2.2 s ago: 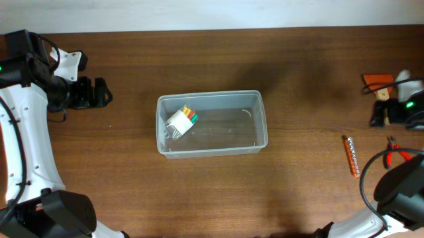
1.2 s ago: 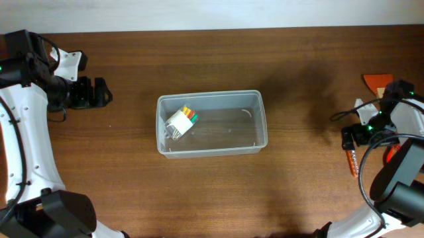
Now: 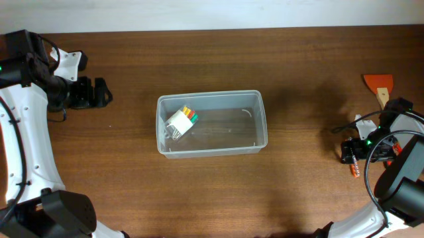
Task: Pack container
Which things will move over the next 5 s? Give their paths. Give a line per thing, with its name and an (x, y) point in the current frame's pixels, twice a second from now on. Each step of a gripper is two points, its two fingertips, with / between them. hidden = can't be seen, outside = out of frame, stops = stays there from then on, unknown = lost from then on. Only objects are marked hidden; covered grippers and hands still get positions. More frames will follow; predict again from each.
orange socket rail: (352, 157) (352, 157) (352, 157) (352, 157) (352, 157) (352, 157) (352, 157) (354, 155) (364, 110) (293, 76) (271, 88)
right gripper: (343, 161)/(372, 160) (340, 160)/(370, 157) (336, 157)/(366, 154) (337, 157)/(364, 154) (341, 157)/(361, 154) (345, 156)/(358, 155) (348, 155)/(356, 155) (350, 154)/(358, 153) (360, 111)/(368, 110) (292, 83)/(297, 77) (270, 94)/(275, 88)

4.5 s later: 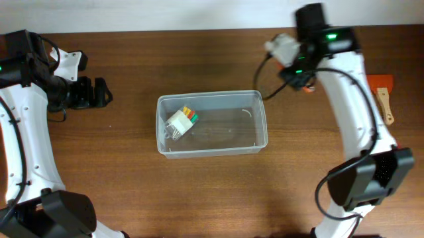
orange socket rail: (293, 76) (271, 88) (249, 101) (230, 112) (228, 121) (228, 128) stops
right gripper: (292, 83)/(297, 77) (270, 94)/(275, 88) (249, 105)/(252, 99) (231, 116)/(233, 110) (228, 125)/(230, 118) (226, 131)/(229, 124) (226, 129)/(233, 114) (259, 103)/(274, 85) (363, 77)/(395, 74) outside (379, 96)/(408, 95)

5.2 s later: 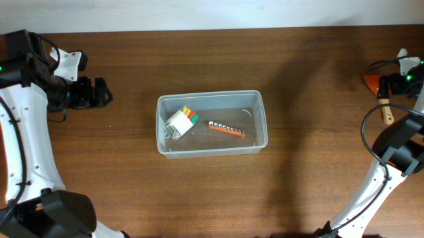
orange scraper with wooden handle: (380, 97) (380, 97) (380, 97) (380, 97) (380, 97) (380, 97) (380, 97) (380, 97) (380, 98) (379, 82) (349, 44)
right gripper: (379, 96)/(408, 95) (375, 103)/(404, 100) (374, 105)/(403, 102) (370, 104)/(399, 102) (364, 104)/(392, 102) (368, 106)/(396, 103) (370, 106)/(396, 103) (375, 105)/(391, 103) (378, 104)/(388, 102) (380, 89)/(388, 88) (358, 61)/(367, 54)

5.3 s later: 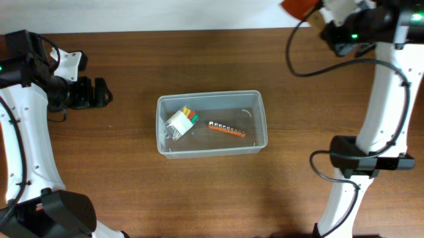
orange scraper with wooden handle: (319, 22) (235, 66) (220, 103) (215, 106) (212, 107) (213, 112) (216, 117) (221, 117) stops
right gripper: (336, 48)/(344, 34) (252, 85)/(257, 73) (231, 113)/(235, 104) (228, 115)/(232, 107) (226, 119)/(230, 111) (225, 121)/(230, 113) (226, 123)/(232, 113) (228, 123)/(238, 108) (256, 123)/(269, 108) (324, 123)/(339, 116) (392, 122)/(409, 124)

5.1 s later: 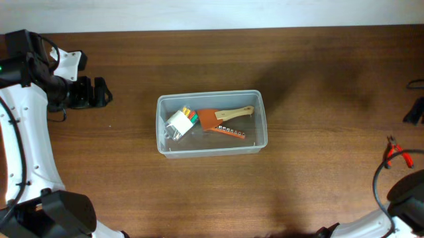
right gripper: (405, 122)/(423, 126) (396, 128)/(421, 132) (395, 132)/(421, 136) (403, 133)/(421, 139) (387, 142)/(416, 149) (382, 145)/(411, 151) (376, 147)/(407, 152) (371, 148)/(402, 153) (366, 145)/(396, 151) stops

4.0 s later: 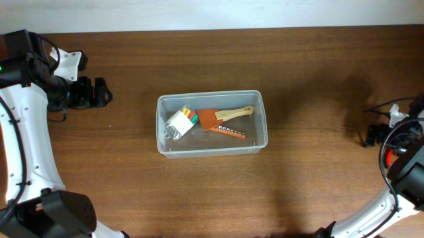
red-handled pliers: (398, 153) (398, 153) (398, 153) (398, 153) (398, 153) (398, 153) (398, 153) (398, 153) (398, 153) (400, 151) (402, 132)
right gripper: (366, 145)/(396, 151) (367, 145)/(397, 152) (369, 145)/(399, 153) (370, 145)/(399, 153) (370, 144)/(399, 154) (370, 143)/(399, 154) (372, 143)/(399, 154) (379, 147)/(400, 155) (387, 149)/(400, 154) (390, 147)/(402, 152) (394, 128)/(406, 133)

